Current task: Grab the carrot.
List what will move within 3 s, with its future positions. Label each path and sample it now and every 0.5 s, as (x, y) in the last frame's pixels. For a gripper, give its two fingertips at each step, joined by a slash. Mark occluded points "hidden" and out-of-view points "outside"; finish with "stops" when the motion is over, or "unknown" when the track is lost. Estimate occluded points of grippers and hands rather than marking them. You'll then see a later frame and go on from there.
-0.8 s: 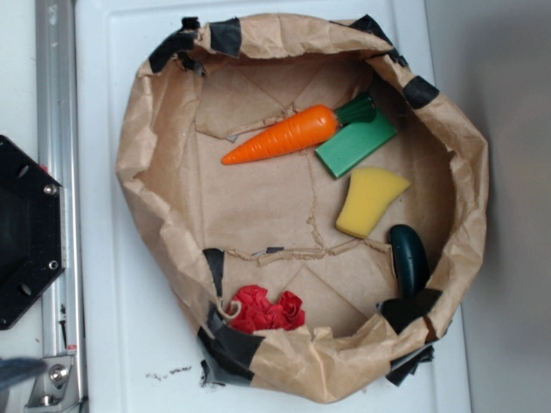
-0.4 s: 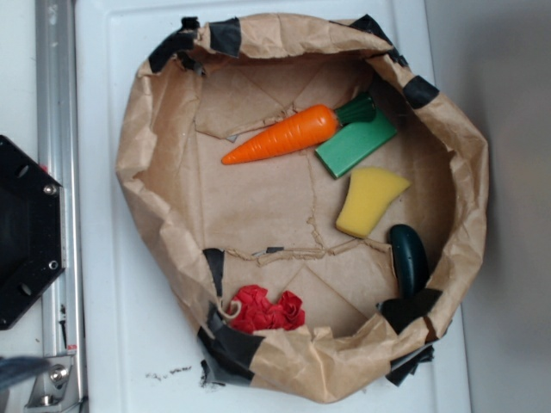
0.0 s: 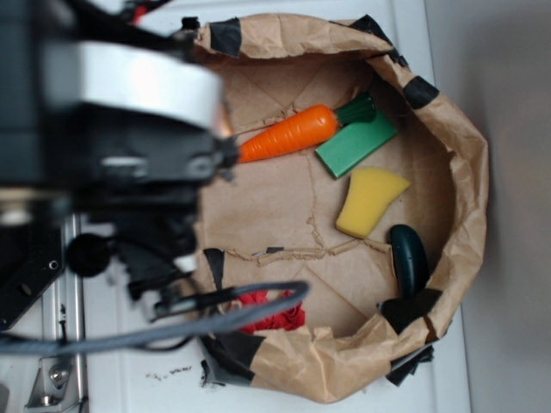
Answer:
orange toy carrot: (299, 132) (299, 132) (299, 132) (299, 132) (296, 130) (292, 136) (291, 157)
yellow sponge: (369, 200) (369, 200) (369, 200) (374, 196) (378, 188) (379, 182) (378, 182)
robot's right gripper: (139, 126)/(160, 240) (243, 128)/(251, 215) (284, 134)/(284, 211) (313, 115)/(309, 187) (312, 102)/(311, 165) (305, 105)/(306, 164) (293, 131)/(289, 212)

